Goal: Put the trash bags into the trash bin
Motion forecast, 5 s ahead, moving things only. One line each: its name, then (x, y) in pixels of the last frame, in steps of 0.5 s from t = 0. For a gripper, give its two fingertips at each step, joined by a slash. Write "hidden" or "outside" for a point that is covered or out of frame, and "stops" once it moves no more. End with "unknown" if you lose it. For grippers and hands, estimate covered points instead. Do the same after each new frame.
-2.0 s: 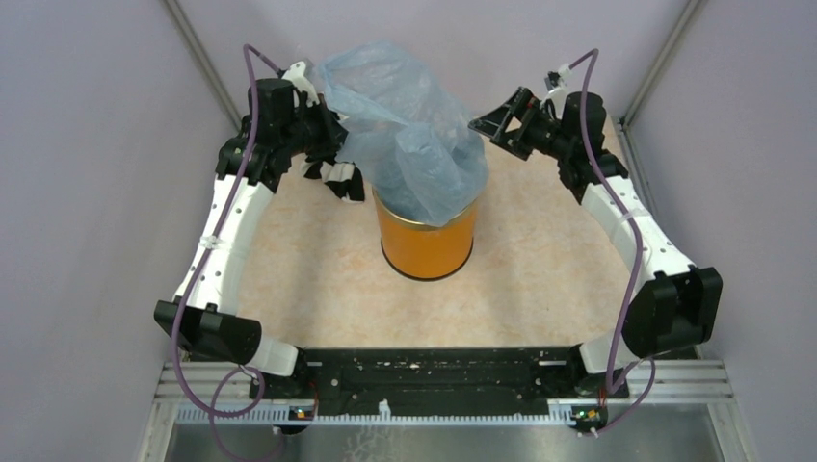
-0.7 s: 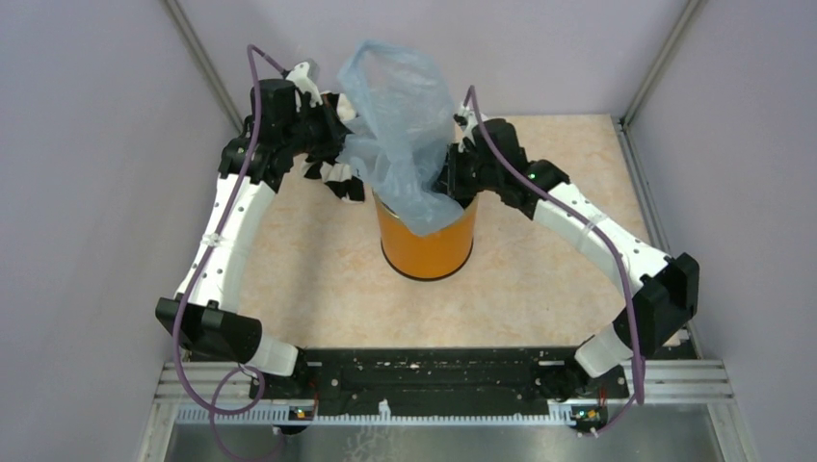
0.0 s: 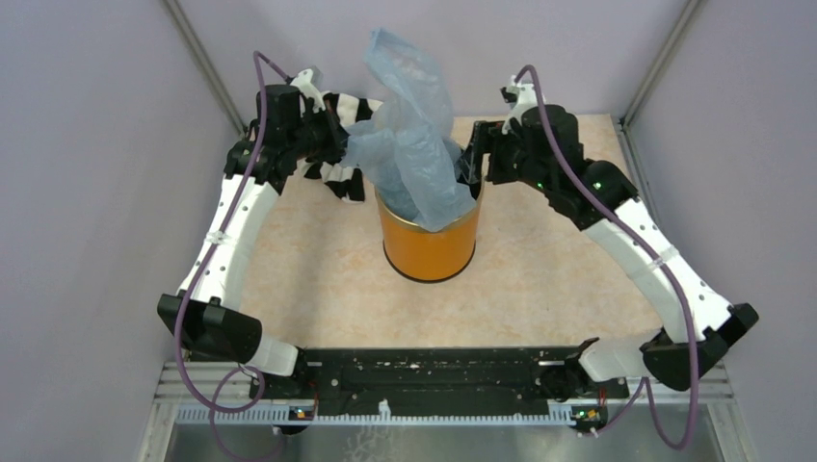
translucent blue trash bag: (410, 142) (409, 141) (410, 141) (411, 142) (411, 142) (412, 145) (410, 155) (410, 159) (411, 164) stops
robot's left gripper: (356, 143)/(356, 143) (356, 143)/(356, 143) (358, 143)/(358, 143) (363, 146)/(363, 146) (366, 153)/(366, 153) (372, 163)/(372, 163) (371, 178)/(371, 178) (372, 180)/(372, 180) stops
robot's right gripper: (459, 161)/(488, 157) (486, 211)/(518, 194) (439, 216)/(464, 199) (451, 199)/(462, 194) (444, 213)/(480, 191) (440, 194)/(471, 169) (444, 217)/(463, 207) (444, 163)/(484, 144) (427, 147)/(461, 132) (439, 162)/(442, 161) (434, 163)/(465, 151)

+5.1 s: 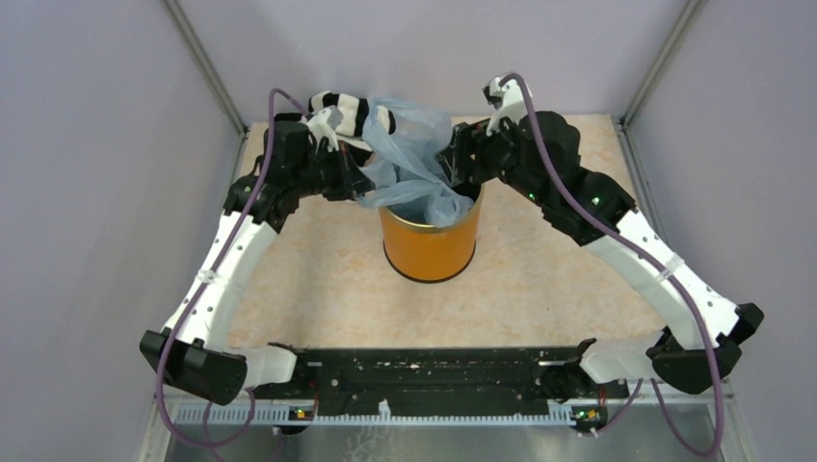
translucent blue trash bag: (414, 165) (415, 172) (418, 176) (435, 181) (440, 185) (436, 185) (435, 185) (436, 187) (440, 191) (437, 191) (433, 195)
robot's left gripper: (374, 185)/(374, 185) (375, 184)/(375, 184) (371, 189)/(371, 189) (363, 208)/(363, 208) (357, 223)/(357, 223) (361, 222)/(361, 222) (362, 220)/(362, 220) (363, 220)/(363, 220) (363, 220)/(363, 220) (365, 212)/(365, 212) (367, 201)/(367, 201)
robot's right gripper: (436, 154)/(469, 142) (375, 148)/(408, 132) (387, 139)/(394, 136) (494, 146)/(494, 146) (530, 171)/(536, 171) (517, 165)/(558, 162) (470, 196)/(509, 178) (449, 207)/(478, 190) (461, 245)/(491, 227) (463, 254)/(494, 238) (464, 243)/(494, 213)

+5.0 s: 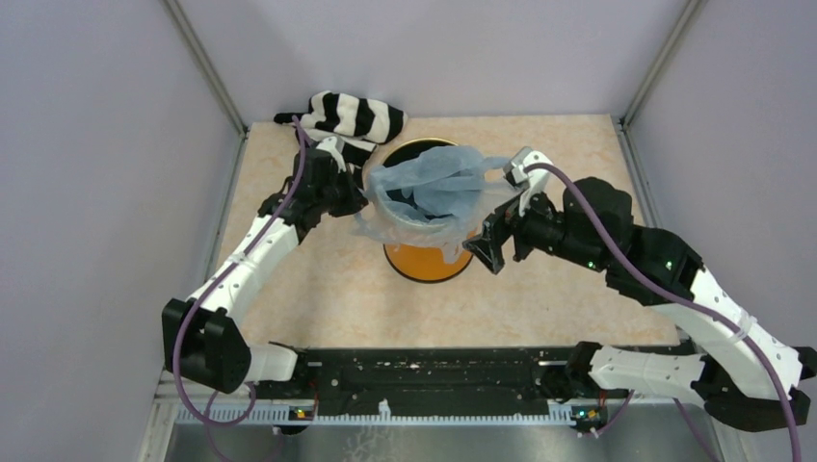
translucent blue trash bag: (433, 195) (432, 197) (430, 199) (429, 196) (430, 186) (430, 177) (428, 176) (435, 176) (436, 178) (437, 184) (435, 190)
robot's left gripper: (367, 201)/(367, 201) (367, 188)/(367, 188) (367, 181)/(367, 181) (365, 176)/(365, 176) (367, 175)/(367, 175) (369, 178)/(369, 178) (371, 189)/(371, 189) (373, 189)/(373, 189) (374, 188)/(374, 188) (375, 195)/(375, 195) (377, 199)/(377, 199)
robot's right gripper: (463, 241)/(493, 210) (429, 199)/(459, 169) (424, 187)/(446, 159) (433, 168)/(440, 159) (435, 120)/(437, 119) (446, 126)/(447, 126) (440, 129)/(470, 115) (471, 109)/(518, 95) (500, 141)/(513, 138) (511, 183)/(516, 183) (503, 196)/(506, 195)

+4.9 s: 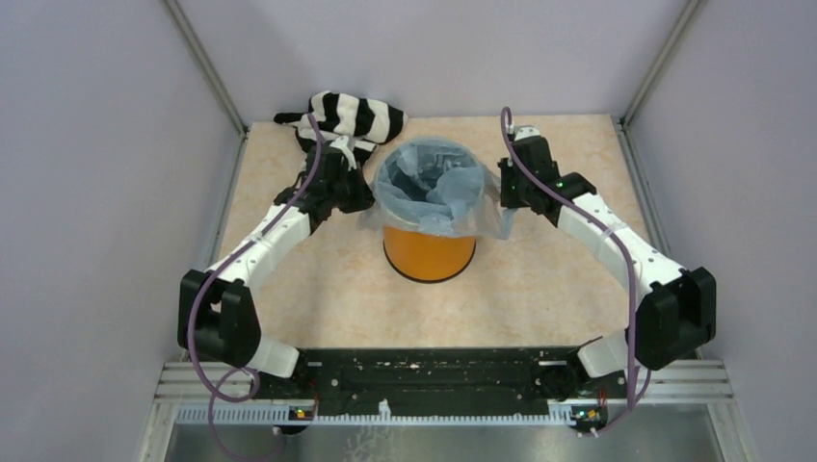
translucent blue trash bag: (435, 189) (435, 192) (435, 193) (434, 194) (434, 194) (434, 194) (435, 197) (437, 204) stops
robot's left gripper: (377, 200)/(377, 200) (372, 199)/(372, 199) (369, 205)/(372, 204) (357, 205)/(369, 202) (349, 224)/(362, 218) (368, 230)/(377, 221) (375, 229)/(375, 229) (363, 244)/(363, 244) (354, 242)/(354, 242) (350, 244)/(355, 242) (343, 237)/(351, 234)
robot's right gripper: (504, 195)/(508, 195) (515, 192)/(518, 192) (505, 198)/(529, 200) (507, 198)/(531, 200) (503, 209)/(517, 210) (505, 217)/(508, 217) (505, 226)/(506, 226) (519, 241)/(519, 241) (530, 239)/(530, 239) (527, 223)/(552, 229) (510, 168)/(539, 170)

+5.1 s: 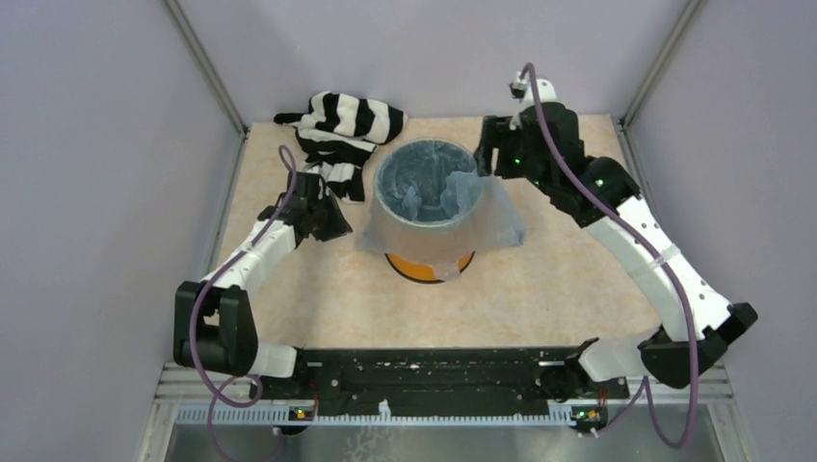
translucent blue trash bag: (438, 209) (438, 209) (438, 209) (438, 206) (439, 202) (440, 198) (443, 192) (444, 190) (444, 189) (443, 184) (443, 179)
robot's left gripper: (346, 231)/(351, 229) (364, 229)/(366, 228) (371, 239)/(373, 238) (375, 243)/(377, 242) (375, 243)/(377, 242) (374, 241)/(376, 240) (373, 234)/(376, 233) (371, 226)/(376, 224) stops
robot's right gripper: (476, 154)/(507, 151) (415, 191)/(446, 177) (423, 208)/(458, 192) (424, 218)/(458, 203) (427, 229)/(459, 213) (429, 233)/(461, 218) (431, 238)/(462, 222) (434, 237)/(465, 222) (432, 229)/(464, 214) (429, 224)/(462, 210) (425, 210)/(457, 197)

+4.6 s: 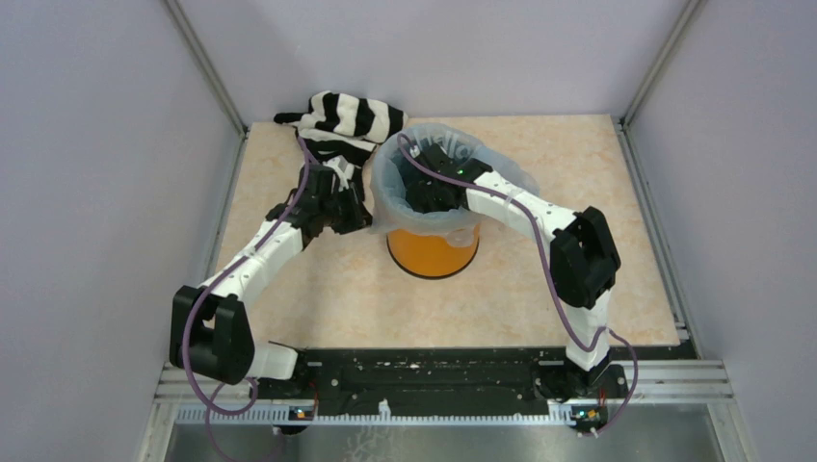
orange trash bin: (431, 205) (431, 203) (432, 203) (433, 204) (433, 204) (438, 206) (446, 208) stops
robot's left gripper: (371, 224)/(376, 222) (375, 225)/(379, 224) (379, 227)/(383, 226) (379, 227)/(383, 226) (379, 227)/(383, 225) (380, 231)/(383, 230) (381, 230)/(384, 229) (382, 229)/(385, 229) (403, 237)/(403, 237) (400, 237)/(403, 236) (394, 224)/(401, 222)
robot's right gripper: (429, 223)/(462, 209) (423, 207)/(454, 195) (423, 214)/(451, 204) (416, 202)/(446, 193) (450, 158)/(491, 152) (497, 176)/(532, 184) (524, 170)/(552, 182) (534, 195)/(556, 212) (504, 216)/(508, 218) (505, 217)/(511, 221) (516, 210)/(527, 217)

